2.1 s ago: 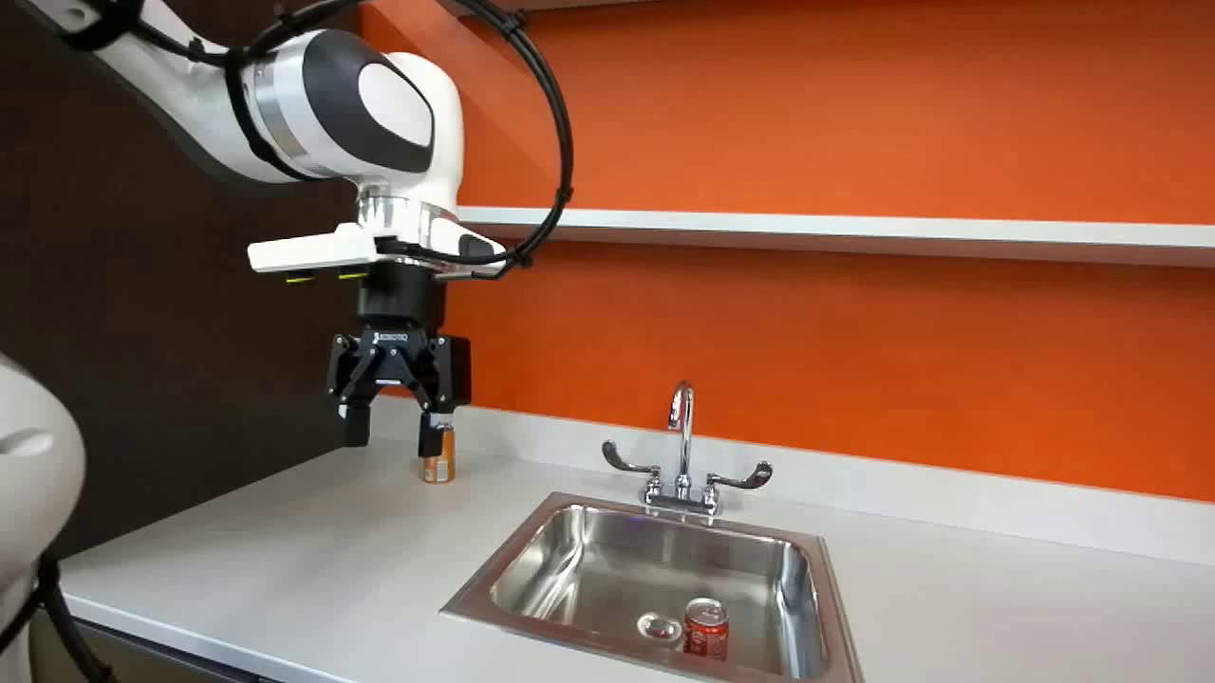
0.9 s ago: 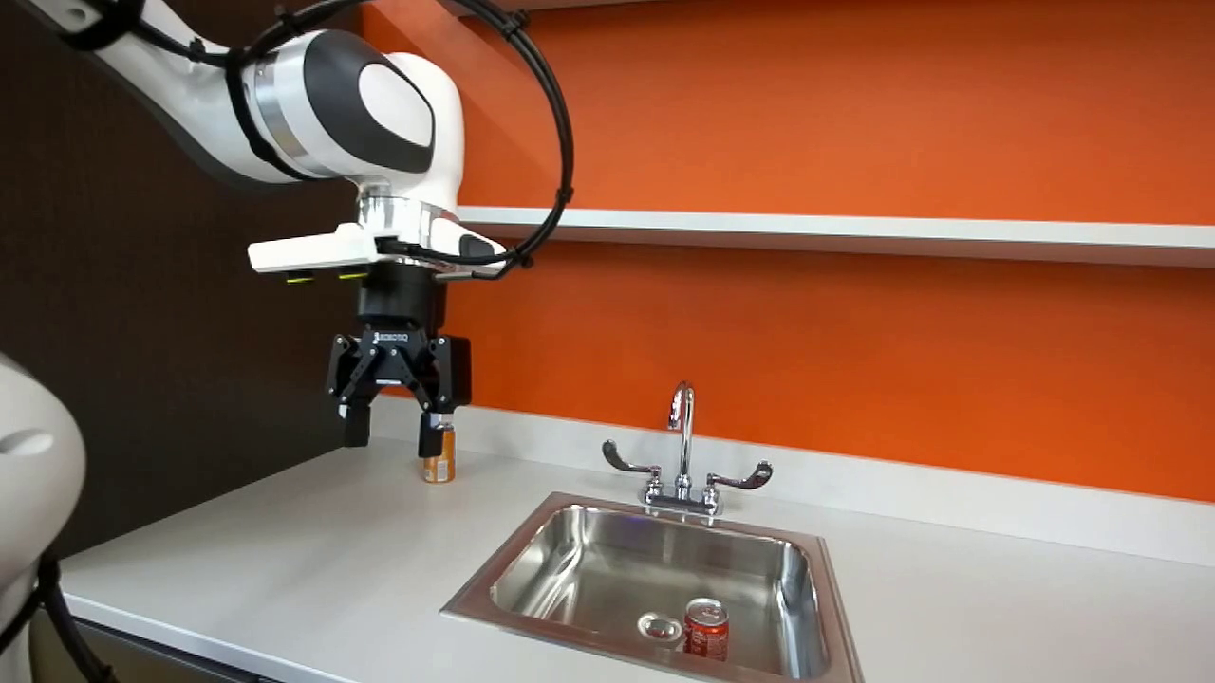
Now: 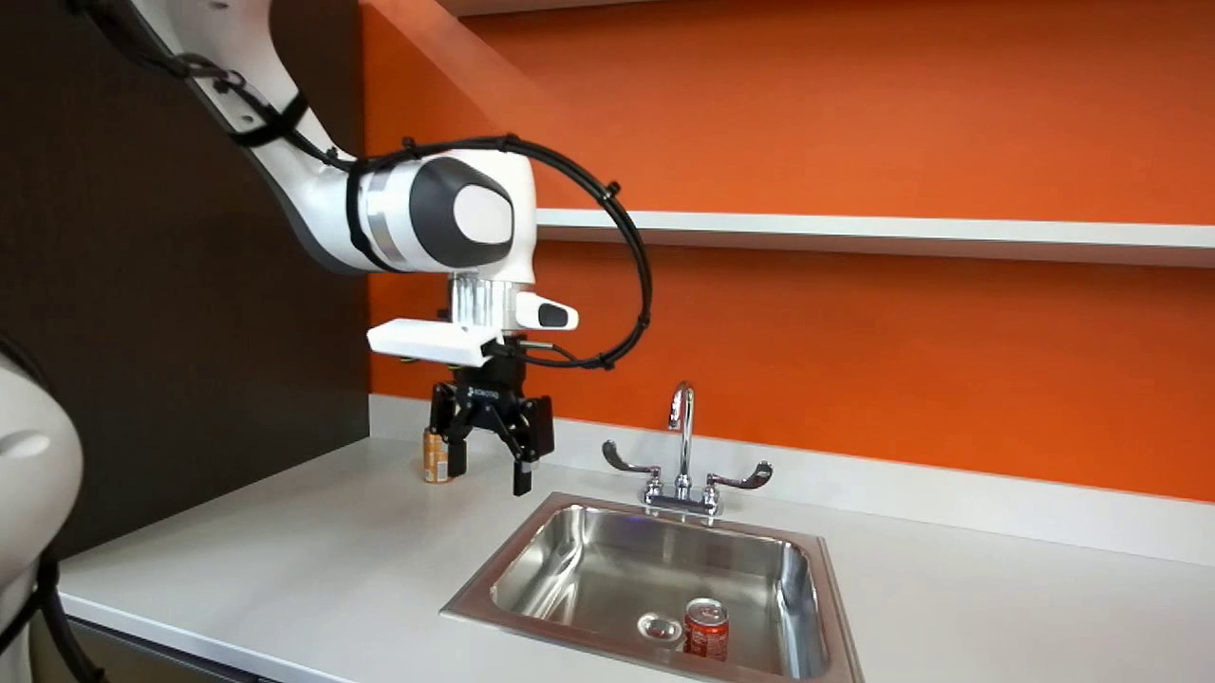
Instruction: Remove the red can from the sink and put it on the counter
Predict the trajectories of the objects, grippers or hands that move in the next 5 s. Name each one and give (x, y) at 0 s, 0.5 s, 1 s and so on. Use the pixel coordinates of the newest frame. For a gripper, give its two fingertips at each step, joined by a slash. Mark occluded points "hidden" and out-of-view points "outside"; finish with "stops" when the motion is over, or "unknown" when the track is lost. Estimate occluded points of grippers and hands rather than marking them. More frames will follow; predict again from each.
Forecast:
gripper: (521, 491)/(458, 476) (583, 537)/(522, 517) (609, 582)/(554, 555) (652, 608)/(596, 578) (688, 620)/(631, 588) (713, 629)/(656, 596) (730, 637)/(672, 603) (732, 645)/(675, 611) (732, 650)/(675, 615) (721, 651)/(683, 627) (719, 649)/(682, 626)

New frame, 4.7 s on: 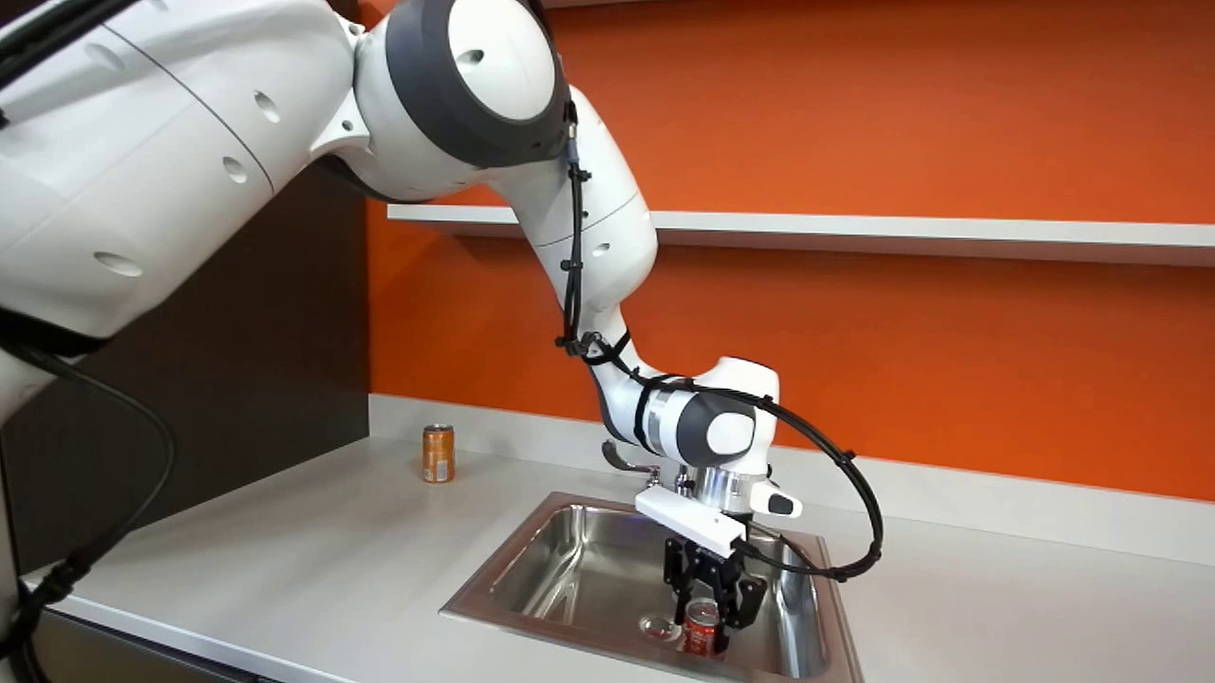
red soda can: (702, 641) (700, 639) (694, 629) (682, 608) (654, 565) (615, 518) (549, 475) (483, 467) (437, 477) (429, 500) (421, 521)
gripper: (721, 650)/(683, 627) (718, 648)/(681, 625) (713, 642)/(676, 618) (701, 615)/(663, 591) (681, 574)/(640, 553) (635, 508)/(594, 497) (567, 463)/(526, 457) (499, 454)/(458, 451) (456, 463)/(412, 462) (445, 483)/(403, 483) (440, 505)/(398, 505)

